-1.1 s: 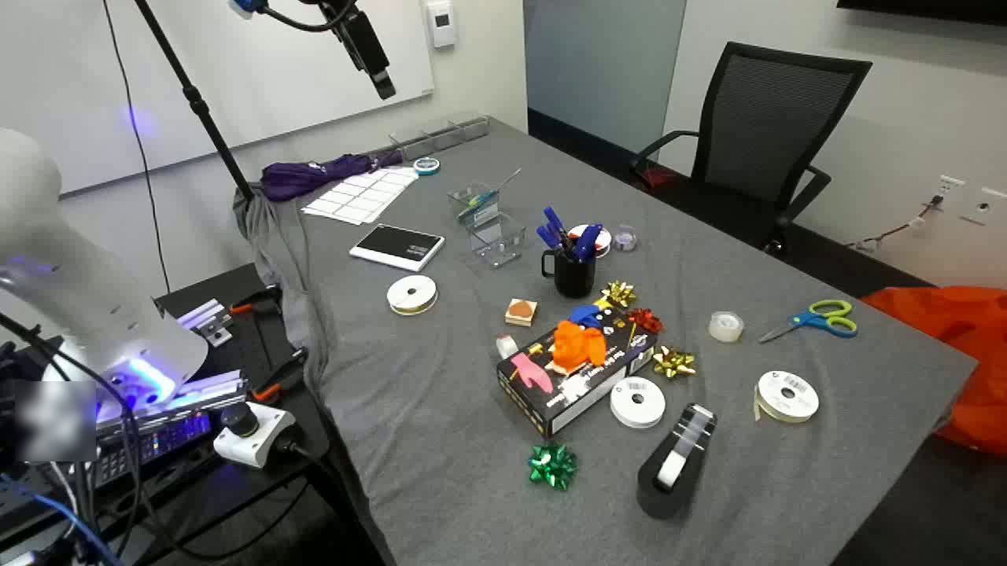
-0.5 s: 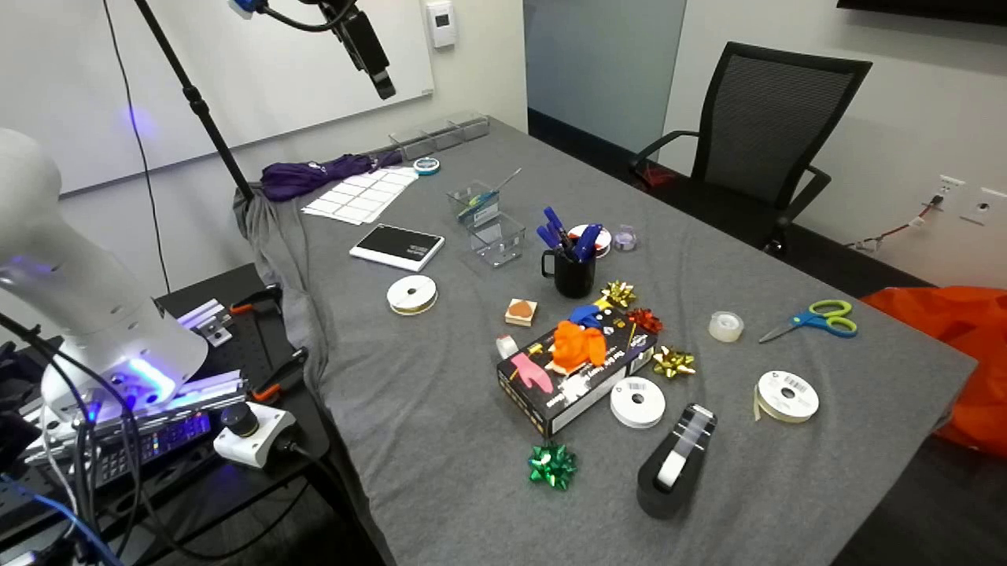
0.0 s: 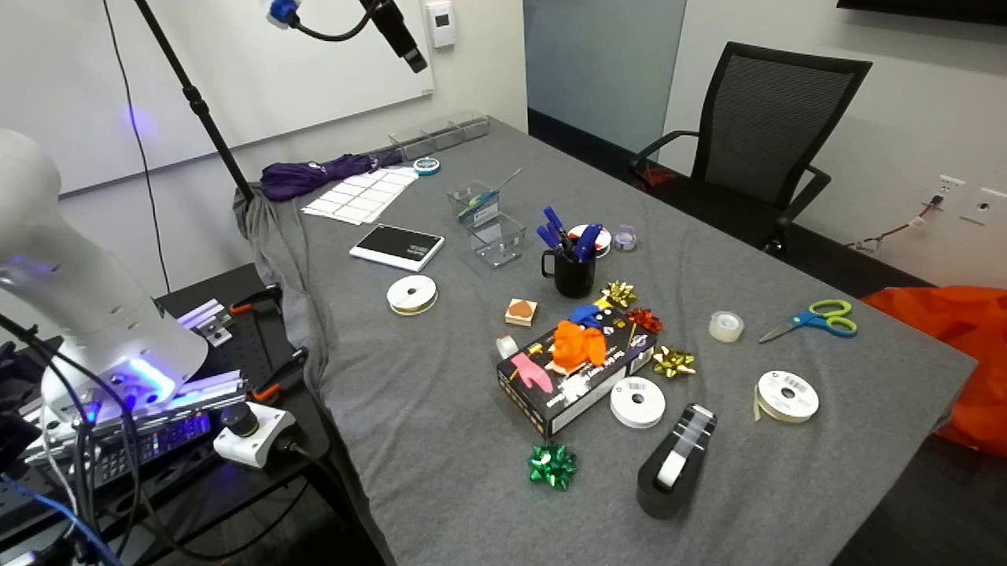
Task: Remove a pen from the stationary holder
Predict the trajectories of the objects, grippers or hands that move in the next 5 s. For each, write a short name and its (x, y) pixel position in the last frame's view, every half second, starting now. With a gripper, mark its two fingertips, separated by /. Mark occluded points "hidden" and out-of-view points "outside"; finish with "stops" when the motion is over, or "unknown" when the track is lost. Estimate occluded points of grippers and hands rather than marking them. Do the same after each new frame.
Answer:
gripper: (421, 65)/(400, 31) (490, 99)/(477, 67) (522, 138)/(514, 105) (540, 157)/(537, 125) (539, 175)/(543, 149) (538, 173)/(541, 147) (534, 204)/(538, 177) (536, 222)/(538, 195) (546, 232)/(547, 205) (547, 249)/(548, 223) (552, 252)/(552, 238)

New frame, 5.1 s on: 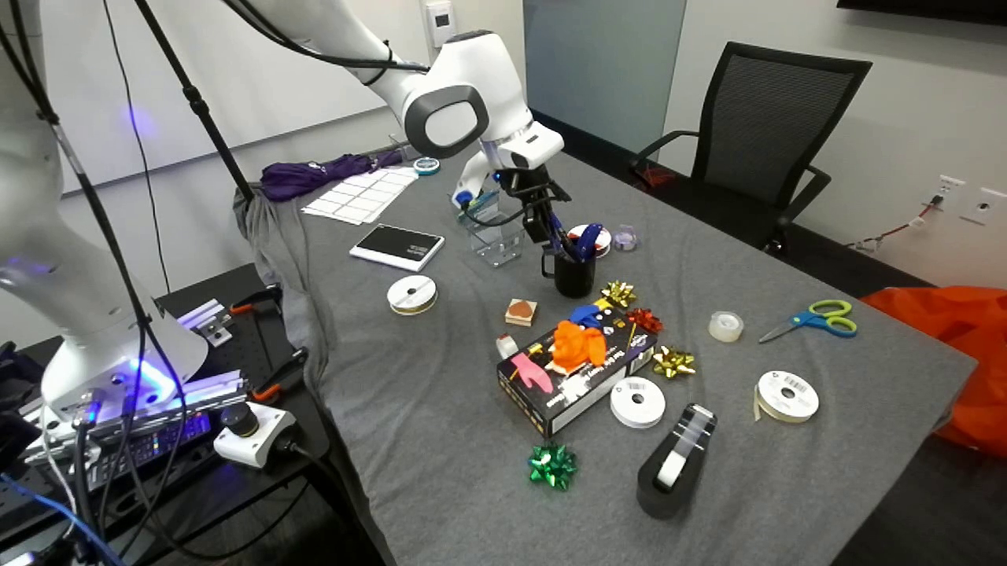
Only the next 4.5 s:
blue-capped marker pen: (562, 255) (564, 256) (574, 258) (574, 239) (569, 222) (531, 222) (514, 248) (504, 261) (492, 285) (485, 308)
gripper: (552, 252)/(553, 238) (555, 254)/(555, 245) (558, 247)/(558, 242) (561, 231)/(561, 225) (554, 212)/(553, 207) (515, 213)/(513, 208) (492, 247)/(490, 241) (485, 257)/(482, 251) (486, 276)/(480, 263) (497, 294)/(481, 266)

